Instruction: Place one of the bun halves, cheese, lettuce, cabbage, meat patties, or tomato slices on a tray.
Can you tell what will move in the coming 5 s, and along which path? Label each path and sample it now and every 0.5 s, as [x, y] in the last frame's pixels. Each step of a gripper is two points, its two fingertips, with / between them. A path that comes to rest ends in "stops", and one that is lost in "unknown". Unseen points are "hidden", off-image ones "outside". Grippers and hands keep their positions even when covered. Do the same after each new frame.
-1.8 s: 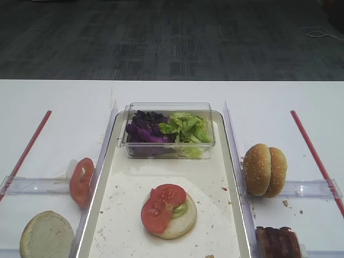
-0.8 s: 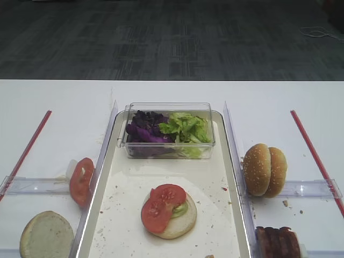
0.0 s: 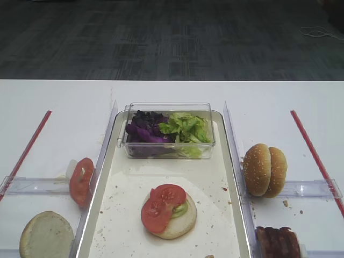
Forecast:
robot's left gripper: outside outside outside outside/[21, 120] [14, 101]/[41, 101] [82, 105]/[105, 109] [133, 113]/[155, 123] [136, 121]/[156, 131] [137, 131]/[154, 141] [141, 134]/[148, 139] [143, 134]/[144, 134]

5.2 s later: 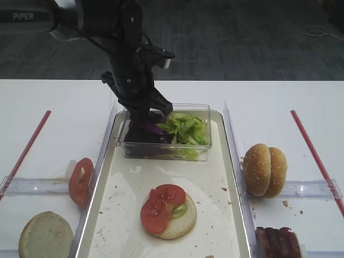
purple cabbage leaf: [148, 127] [144, 96] [130, 113] [117, 130] [115, 150] [147, 178] [160, 196] [164, 202] [168, 206] [169, 207] [157, 206]
robot's left gripper: [144, 121]/[145, 122] [138, 89]/[139, 90] [130, 82]/[131, 83] [103, 134]/[104, 135] [108, 139]/[109, 139] [147, 171]/[148, 172] [149, 188]/[150, 190] [160, 188]/[161, 189] [162, 197]/[163, 198] [166, 199]/[168, 201] [157, 191]/[174, 208]

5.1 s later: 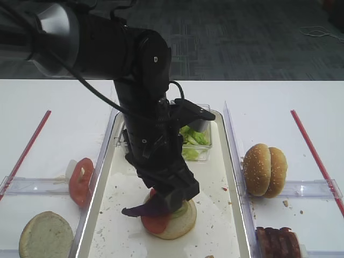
robot's left gripper: [156, 190]/[175, 208] [156, 186]/[177, 208] [155, 138]/[180, 159] [84, 102]/[110, 112] outside/[11, 87] outside/[4, 103] outside outside outside stops

